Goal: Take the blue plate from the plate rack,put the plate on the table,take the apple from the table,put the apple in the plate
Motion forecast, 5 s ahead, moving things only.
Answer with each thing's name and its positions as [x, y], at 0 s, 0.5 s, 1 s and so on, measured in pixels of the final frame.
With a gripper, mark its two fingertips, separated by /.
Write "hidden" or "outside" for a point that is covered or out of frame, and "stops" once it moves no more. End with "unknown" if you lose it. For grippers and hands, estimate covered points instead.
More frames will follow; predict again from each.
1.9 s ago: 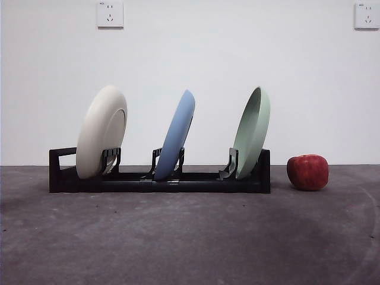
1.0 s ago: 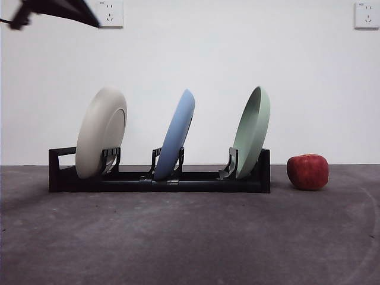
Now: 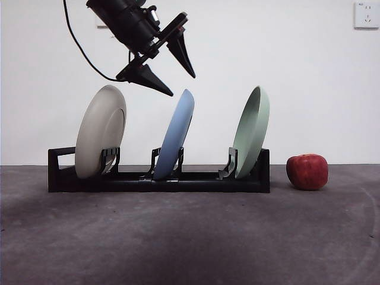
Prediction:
blue plate: [175, 135] [175, 135] [175, 135] [176, 134] [172, 100] [184, 55] [227, 21] [189, 127] [171, 201] [170, 224] [170, 226]
left gripper: [173, 96]/[195, 78] [179, 99]/[202, 84] [187, 98]/[198, 92] [193, 96]/[197, 94] [191, 62]/[195, 61] outside outside [240, 119]/[246, 127] [225, 203]/[233, 211] [209, 225]/[231, 245] [237, 153]/[251, 160]

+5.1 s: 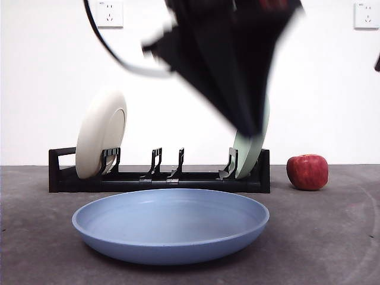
red apple: [308, 172] [308, 172] [308, 172] [313, 162] [327, 136] [279, 52] [188, 133] [173, 197] [179, 197] [172, 198] [166, 198]
right gripper: outside [315, 94]/[367, 114] [290, 141]/[335, 149] [289, 158]/[332, 160] [311, 141]/[349, 144] [259, 50]/[304, 68] [163, 136]/[217, 149] [147, 205]/[204, 208] [136, 214]/[207, 214] [127, 151]/[207, 157] outside

